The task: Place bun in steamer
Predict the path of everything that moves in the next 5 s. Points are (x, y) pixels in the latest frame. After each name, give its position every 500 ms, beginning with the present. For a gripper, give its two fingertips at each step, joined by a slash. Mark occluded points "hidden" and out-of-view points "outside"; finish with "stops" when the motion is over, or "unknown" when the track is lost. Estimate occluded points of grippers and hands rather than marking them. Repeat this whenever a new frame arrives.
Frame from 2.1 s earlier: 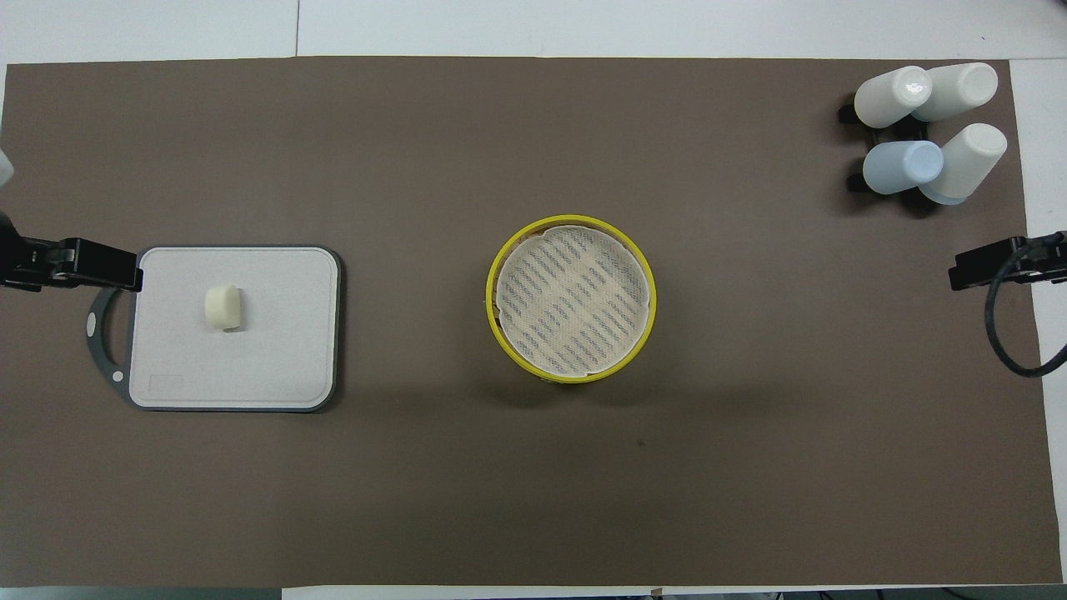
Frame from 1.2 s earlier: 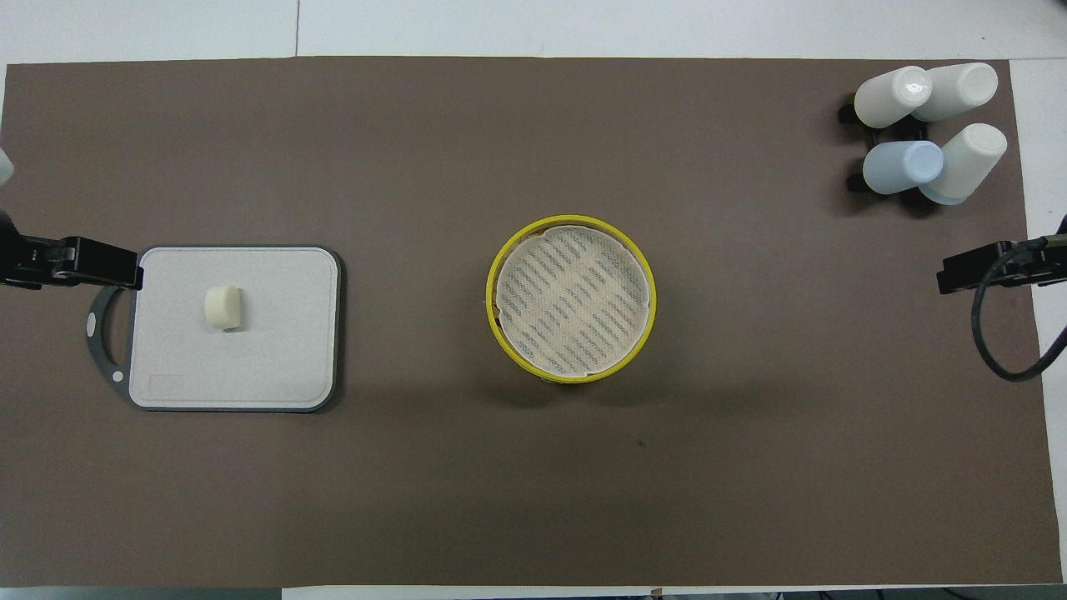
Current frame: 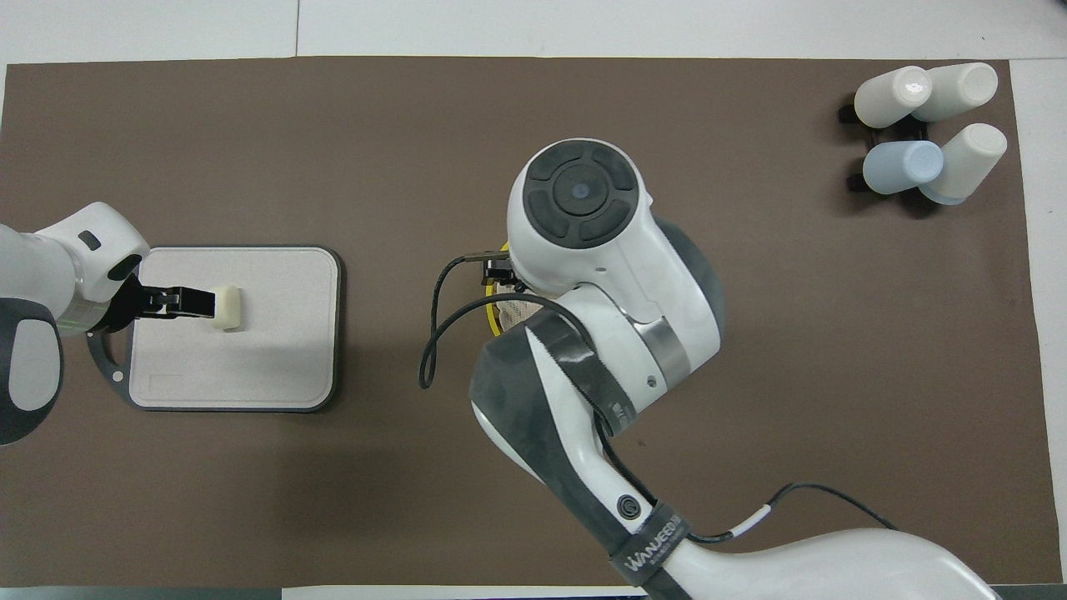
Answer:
small white bun: (223, 307) (223, 307) (225, 307) (230, 306) (232, 300) (267, 279) (375, 250) hidden hidden hidden (552, 307)
yellow-rimmed woven steamer lid: (572, 298) (572, 298) (572, 298) (574, 295) (600, 269) (642, 227) hidden hidden (857, 137) (853, 137) (791, 164)
robot's left gripper: (220, 310)/(154, 312) (245, 310)/(185, 309) (255, 315)/(198, 314) (244, 315)/(218, 314) (242, 309)/(224, 309) (265, 272)/(246, 273) (439, 266)/(420, 268) (551, 309)/(534, 309) (560, 312)/(541, 311) (573, 305)/(517, 304) (484, 289)/(413, 298)
robot's right gripper: (557, 291)/(487, 293) (527, 298)/(460, 301) (523, 296)/(464, 298) (493, 297)/(486, 297) (519, 260)/(513, 260) (616, 188)/(610, 188) (717, 157)/(712, 158) (744, 151)/(738, 151) (749, 151)/(743, 152) (745, 152)/(739, 153) (717, 159)/(711, 159)

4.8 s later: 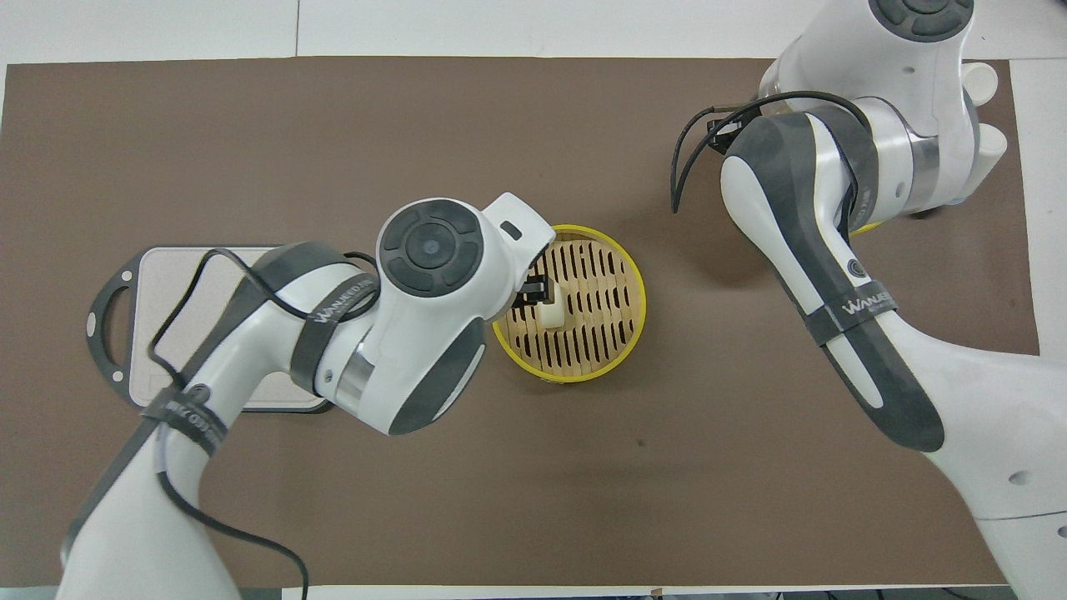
yellow-rimmed woven steamer lid: (845, 138) (699, 206) (602, 267) (578, 290) (576, 294) stops
robot's left gripper: (524, 293)/(457, 298) (395, 269)/(321, 283) (226, 274)/(145, 283) (151, 292)/(62, 297) (125, 299)/(31, 305) (125, 283)/(31, 289) (123, 259)/(29, 262) (121, 259)/(27, 261) stops
robot's right gripper: (738, 154)/(732, 154) (624, 192)/(618, 191) (509, 264)/(503, 264) (494, 298)/(488, 298) (494, 297)/(488, 297) (494, 298)/(488, 298) (491, 300)/(486, 300) (490, 304)/(485, 305) (516, 298)/(473, 300) (667, 207)/(594, 212) (880, 185)/(799, 193)

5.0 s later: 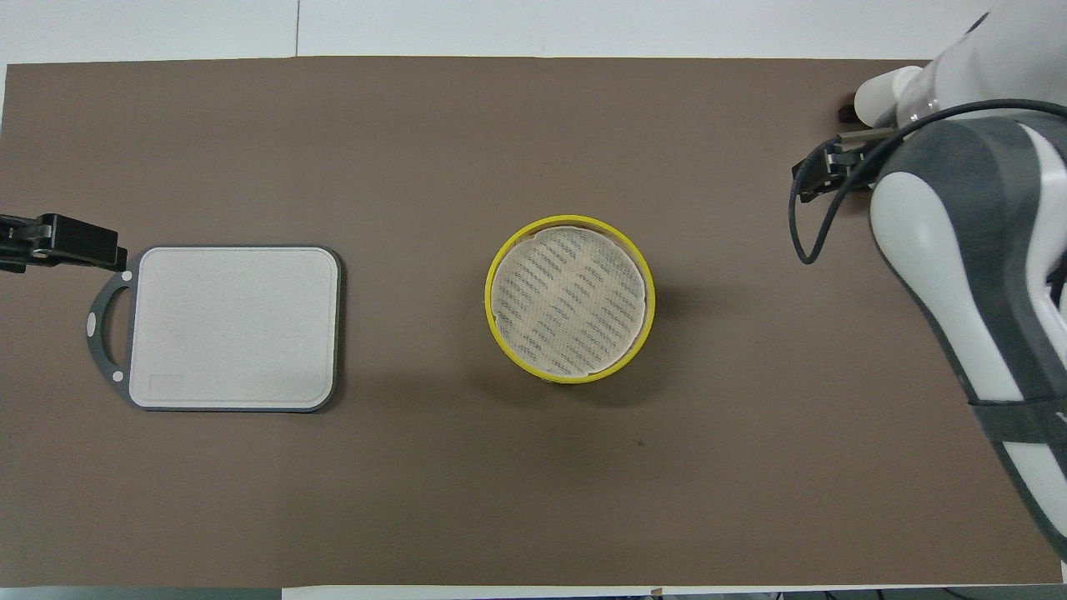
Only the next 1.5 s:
robot's right gripper: (888, 186)/(807, 194) (957, 248)/(872, 250) (997, 252)/(909, 255) (1008, 250)/(920, 251)

